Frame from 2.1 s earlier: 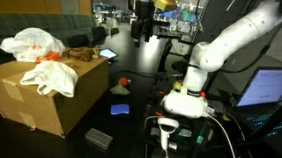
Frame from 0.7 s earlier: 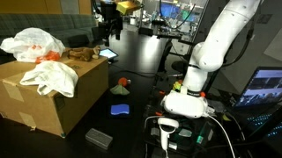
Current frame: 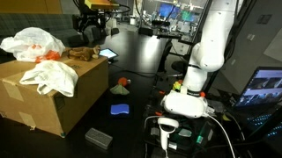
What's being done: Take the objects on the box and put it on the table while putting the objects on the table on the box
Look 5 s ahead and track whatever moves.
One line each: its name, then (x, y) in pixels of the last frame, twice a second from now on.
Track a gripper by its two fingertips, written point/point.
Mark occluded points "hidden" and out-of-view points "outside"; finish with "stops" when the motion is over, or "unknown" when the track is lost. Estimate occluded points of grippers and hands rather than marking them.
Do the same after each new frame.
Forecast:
brown plush animal: (84, 54) (84, 54) (84, 54) (84, 54) (84, 54) (88, 54) (94, 54) (106, 55) (116, 55) (120, 54) (121, 54)
cardboard box: (53, 90) (53, 90) (53, 90) (53, 90) (53, 90) (53, 90) (53, 90) (56, 89) (63, 86) (66, 85) (66, 85)
white and orange plastic bag: (34, 46) (34, 46) (34, 46) (34, 46) (34, 46) (34, 46) (34, 46) (40, 45) (52, 44) (57, 43) (57, 43)
white cloth: (51, 78) (51, 78) (51, 78) (51, 78) (51, 78) (51, 78) (51, 78) (55, 77) (62, 74) (65, 73) (65, 73)
gripper: (99, 37)/(84, 40) (93, 43)/(76, 43) (93, 49)/(77, 48) (95, 53)/(80, 52) (94, 56)/(84, 55) (90, 56)/(88, 56) (95, 56)/(93, 56) (109, 57)/(107, 56) (119, 57)/(118, 57) (120, 56)/(118, 55) (122, 54)/(120, 53)

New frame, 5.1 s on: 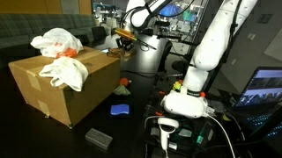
brown plush animal: (122, 54) (128, 61) (133, 69) (130, 80) (131, 81) (131, 79) (130, 78) (129, 80) (129, 81) stops
orange plush carrot with green leaves: (123, 87) (123, 87) (123, 87) (123, 87) (123, 87) (124, 82) (124, 81) (124, 82) stops
gripper: (123, 54)/(121, 53) (133, 58)/(131, 58) (134, 68)/(133, 68) (132, 80)/(131, 79) (132, 82)/(130, 81) (133, 79)/(133, 78) (132, 77)/(128, 75) (131, 77)/(123, 73) (133, 77)/(124, 75) (137, 80)/(126, 79) (136, 84)/(124, 83)

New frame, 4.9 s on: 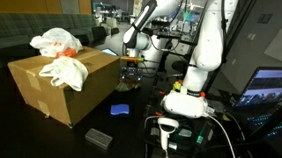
cardboard box: (66, 85) (66, 85) (66, 85) (66, 85) (66, 85) (66, 85) (66, 85) (66, 85) (64, 84) (62, 83) (60, 82)
white and orange plastic bag: (57, 43) (57, 43) (57, 43) (57, 43) (57, 43) (57, 43) (57, 43) (57, 43) (56, 43) (52, 42) (50, 42)
gripper: (137, 83)/(125, 82) (133, 87)/(119, 87) (129, 93)/(115, 93) (127, 100)/(114, 98) (130, 97)/(118, 95) (126, 92)/(114, 90) (126, 93)/(114, 92) (127, 93)/(117, 91) (128, 92)/(118, 91) (127, 90)/(118, 88) (125, 90)/(115, 88)

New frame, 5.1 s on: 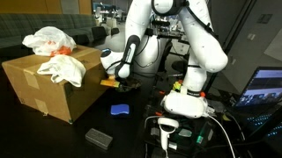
orange plush carrot with green leaves: (121, 84) (120, 84) (119, 84) (116, 82) (114, 74) (110, 59) (107, 45) (98, 38) (89, 40) (85, 47) (86, 52)
gripper: (125, 90)/(115, 89) (122, 90)/(116, 89) (119, 90)/(118, 90) (114, 86)/(114, 86) (113, 72)/(113, 72) (114, 55)/(114, 55) (108, 41)/(108, 41) (96, 34)/(96, 34) (89, 34)/(89, 34) (85, 47)/(85, 47) (90, 53)/(90, 53)

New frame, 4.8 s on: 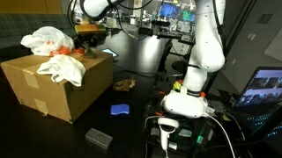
gripper: (87, 52)/(87, 52) (96, 54)/(94, 55) (101, 48)/(91, 52) (102, 43)/(89, 49) (110, 57)/(100, 65) (117, 73)/(108, 80) (121, 86)/(113, 92) (124, 91)/(120, 99) (123, 98)/(120, 106) (122, 105)/(120, 114) (122, 107)/(119, 115)

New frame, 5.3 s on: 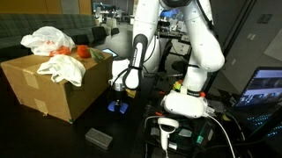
blue sponge: (118, 107) (120, 103) (121, 95) (120, 84) (113, 70) (103, 55) (94, 43) (84, 42) (80, 46) (77, 49) (73, 50)
gripper: (121, 108)/(118, 114) (122, 109)/(121, 110) (123, 102)/(123, 102) (123, 91)/(123, 91) (119, 78)/(119, 78) (110, 64)/(110, 64) (94, 52)/(94, 52) (81, 50)/(81, 50) (78, 53)/(78, 53) (76, 57)/(76, 57) (74, 58)/(70, 58)

